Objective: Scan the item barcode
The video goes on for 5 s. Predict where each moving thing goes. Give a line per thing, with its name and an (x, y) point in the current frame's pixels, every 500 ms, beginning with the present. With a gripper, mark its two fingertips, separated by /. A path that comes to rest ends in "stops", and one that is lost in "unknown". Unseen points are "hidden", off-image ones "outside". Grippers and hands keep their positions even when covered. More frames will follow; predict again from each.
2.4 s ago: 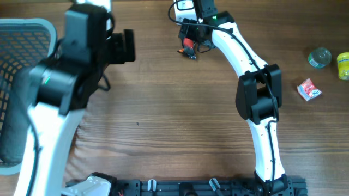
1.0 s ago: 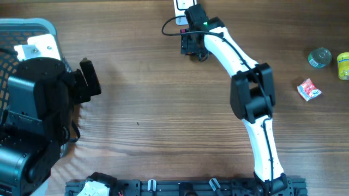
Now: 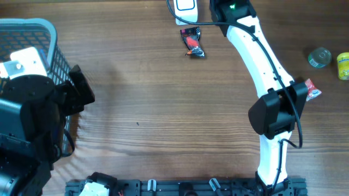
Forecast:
black and red snack packet: (192, 42) (192, 42) (192, 42) (192, 42) (192, 42) (192, 42) (191, 40) (191, 39) (190, 29) (187, 7) (188, 3)
robot's left gripper: (32, 82)/(78, 68) (34, 88)/(78, 73) (39, 87)/(82, 72) (49, 79)/(91, 66) (48, 80)/(90, 68) stops
robot's right gripper: outside (186, 11)/(212, 4) (181, 35)/(205, 30) (181, 43)/(203, 39) (184, 48)/(205, 44) (188, 46)/(201, 44) (189, 43)/(196, 42) (189, 42)/(196, 40) (188, 34)/(195, 33) (184, 10)/(192, 9) (191, 1)/(198, 0)

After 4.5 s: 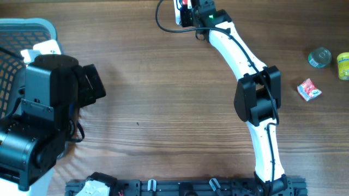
black and red snack packet: (187, 7) (188, 3) (185, 4) (185, 5) (187, 9) (201, 5) (279, 22) (310, 65) (310, 79) stops
robot's left gripper: (48, 83)/(90, 70) (48, 82)/(90, 70) (48, 82)/(90, 69) (48, 81)/(90, 69) (48, 82)/(90, 70) (49, 82)/(91, 70) (107, 55)/(146, 54) (164, 54)/(198, 61) (166, 55)/(200, 62) (157, 49)/(191, 55) (72, 66)/(123, 63)
robot's right gripper: (184, 10)/(192, 9) (191, 1)/(198, 0) (183, 9)/(190, 8) (183, 8)/(190, 7) (186, 15)/(193, 14) (198, 11)/(207, 9) (282, 19)/(292, 20) (317, 65)/(325, 69) (303, 77)/(317, 86) (313, 66)/(336, 82) outside

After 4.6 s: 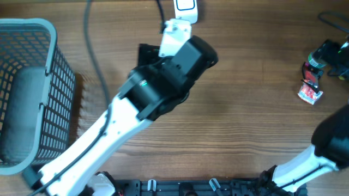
robot's left gripper: (146, 45)/(182, 49) (53, 79)/(107, 78) (56, 77)/(113, 73) (68, 71)/(123, 67) (145, 5)/(194, 24) outside/(31, 29) outside outside outside outside outside
robot's right gripper: (320, 53)/(345, 70) outside (315, 61)/outside (306, 58)/outside (308, 58)/outside (316, 67)/outside (337, 159)/outside outside outside (272, 111)/(302, 107) (259, 109)/(294, 97)

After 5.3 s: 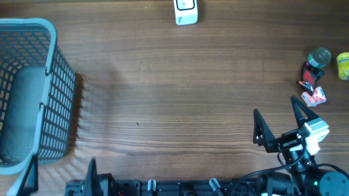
robot's left gripper: (39, 147)/(92, 150) (68, 99)/(107, 103) (87, 98)/(118, 101) (92, 103)/(122, 106) (94, 105)/(123, 107) (90, 107)/(119, 108) (84, 105)/(115, 104) stops
robot's right gripper: (257, 108)/(291, 96) (256, 106)/(290, 95) (254, 101)/(284, 96) (240, 109)/(267, 98) (241, 108)/(269, 98) (241, 108)/(269, 98) (241, 108)/(269, 98) (241, 108)/(269, 98) (243, 107)/(272, 96) (240, 102)/(271, 93) (239, 104)/(267, 98)

